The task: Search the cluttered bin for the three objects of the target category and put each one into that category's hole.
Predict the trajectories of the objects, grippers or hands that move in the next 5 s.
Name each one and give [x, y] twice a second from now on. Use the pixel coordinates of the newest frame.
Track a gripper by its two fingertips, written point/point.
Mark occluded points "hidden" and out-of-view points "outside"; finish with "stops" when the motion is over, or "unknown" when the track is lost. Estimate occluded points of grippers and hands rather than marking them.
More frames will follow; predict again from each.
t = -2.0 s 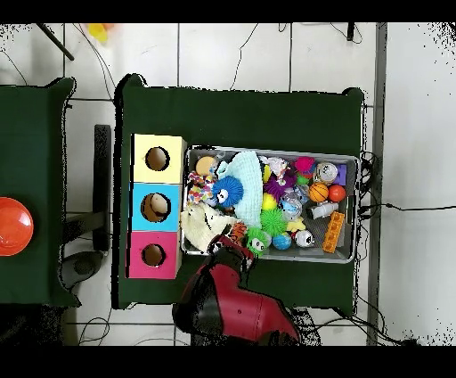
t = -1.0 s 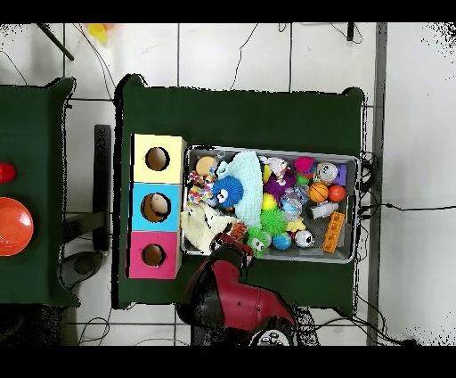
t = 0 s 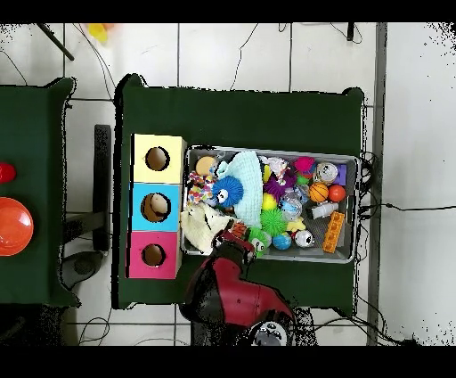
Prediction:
orange striped tiger plush: [238, 234] [239, 235] [239, 235] [237, 235] [231, 234] [229, 234] [224, 237] [218, 243] [211, 251] [205, 253] [198, 251]
green spiky ball with eyes: [256, 242] [257, 242] [257, 242] [255, 241] [252, 241] [251, 241] stops
gripper: [238, 223]/[250, 229] [244, 226]/[256, 232] [246, 229]/[259, 234] [239, 227]/[252, 232] [232, 225]/[244, 230] [232, 226]/[242, 229] [232, 228]/[232, 228] [227, 234]/[227, 234] [218, 243]/[218, 243] [213, 243]/[213, 243] [205, 238]/[205, 238]

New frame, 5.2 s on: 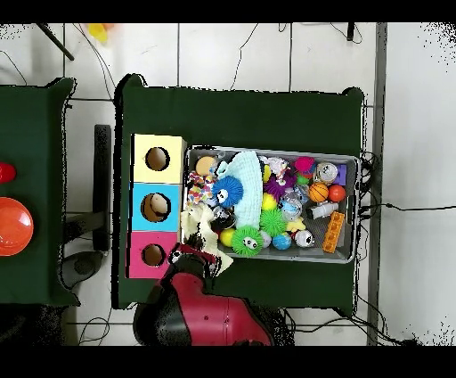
orange striped tiger plush: [196, 250] [186, 247] [180, 245] [172, 242] [168, 244] [163, 246] [158, 249] [154, 251] stops
gripper: [201, 237]/[201, 237] [192, 236]/[192, 236] [185, 234]/[185, 234] [178, 233]/[178, 233] [174, 235]/[174, 235] [170, 238]/[170, 238] [163, 242]/[163, 242] [150, 243]/[163, 249] [147, 243]/[160, 249] [149, 243]/[160, 248] [156, 245]/[156, 245]

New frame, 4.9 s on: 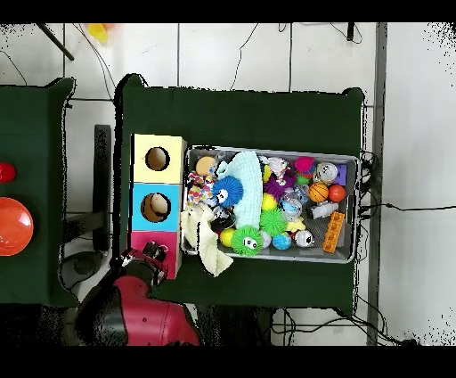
orange striped tiger plush: [153, 252] [155, 252] [162, 250] [163, 250] [162, 250] [160, 250] [158, 251] [157, 252] stops
gripper: [156, 245]/[156, 245] [160, 243]/[160, 243] [173, 241]/[173, 241] [176, 240]/[176, 240] [176, 240]/[176, 240] [166, 238]/[179, 243] [161, 240]/[174, 246] [161, 243]/[170, 247] [166, 250]/[166, 250] [168, 250]/[168, 250] [172, 249]/[172, 249]

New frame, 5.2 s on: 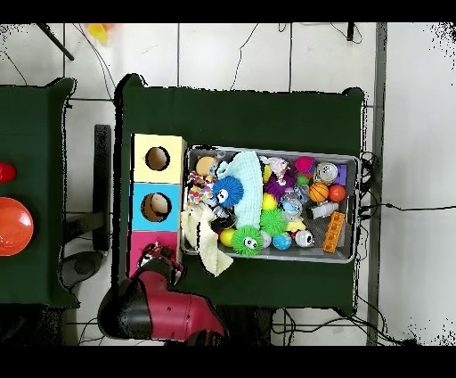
orange striped tiger plush: [157, 255] [157, 254] [155, 254] [153, 254] [150, 256] [148, 264] [147, 267] [150, 262] [152, 258] stops
gripper: [171, 249]/[171, 249] [169, 247]/[169, 247] [162, 241]/[162, 241] [160, 240]/[160, 240] [156, 242]/[156, 242] [144, 257]/[144, 257] [151, 262]/[151, 262] [152, 261]/[152, 261] [151, 259]/[151, 259] [154, 256]/[154, 256] [165, 256]/[165, 256]

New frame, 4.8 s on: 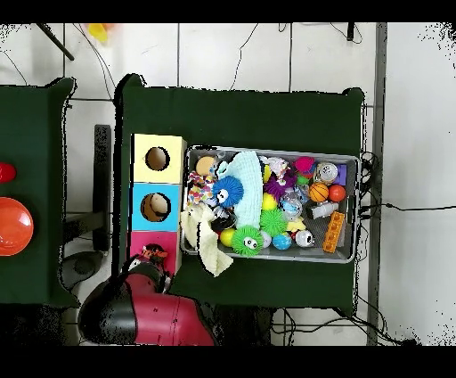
gripper: [162, 257]/[162, 257] [168, 252]/[168, 252] [166, 249]/[166, 249] [165, 250]/[165, 250] [161, 254]/[161, 254] [159, 260]/[159, 260] [158, 260]/[158, 260] [159, 262]/[159, 262] [169, 270]/[169, 270] [184, 279]/[184, 279] [183, 282]/[183, 282]

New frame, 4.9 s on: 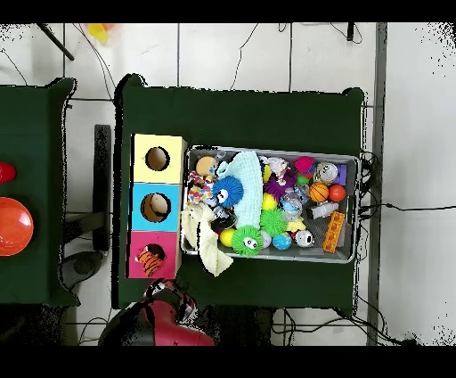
gripper: [185, 282]/[185, 282] [177, 278]/[177, 278] [170, 275]/[170, 275] [160, 274]/[160, 274] [148, 275]/[148, 275] [145, 274]/[145, 274] [151, 268]/[151, 268] [155, 260]/[155, 260] [155, 259]/[155, 259] [154, 260]/[154, 260] [165, 253]/[165, 253]

